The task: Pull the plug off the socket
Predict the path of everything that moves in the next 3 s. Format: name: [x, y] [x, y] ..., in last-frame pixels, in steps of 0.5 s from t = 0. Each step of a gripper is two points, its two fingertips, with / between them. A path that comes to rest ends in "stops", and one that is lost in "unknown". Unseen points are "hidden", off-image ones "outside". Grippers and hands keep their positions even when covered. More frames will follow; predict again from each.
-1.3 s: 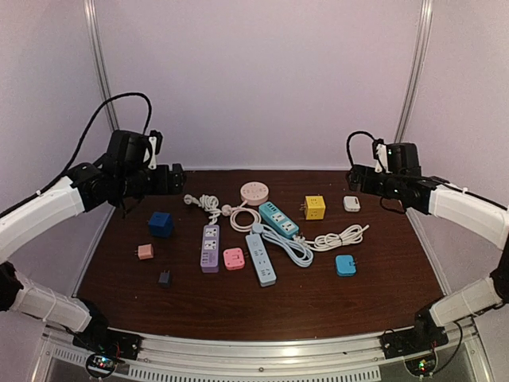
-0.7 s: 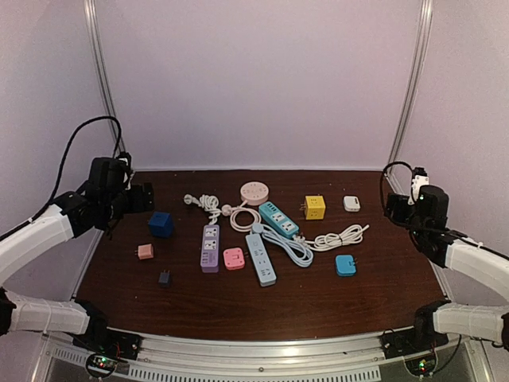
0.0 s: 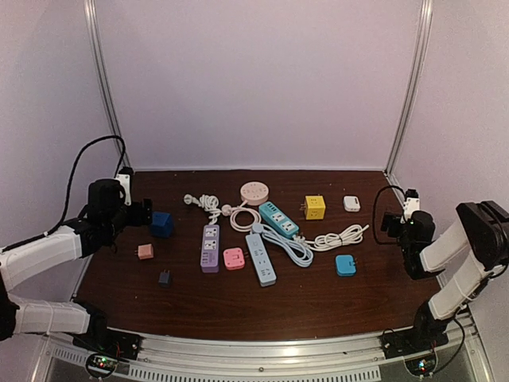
robot's left gripper: [122, 201]/[151, 203] [110, 212]/[138, 213] [115, 214]/[143, 217] [117, 208]/[144, 212] stops

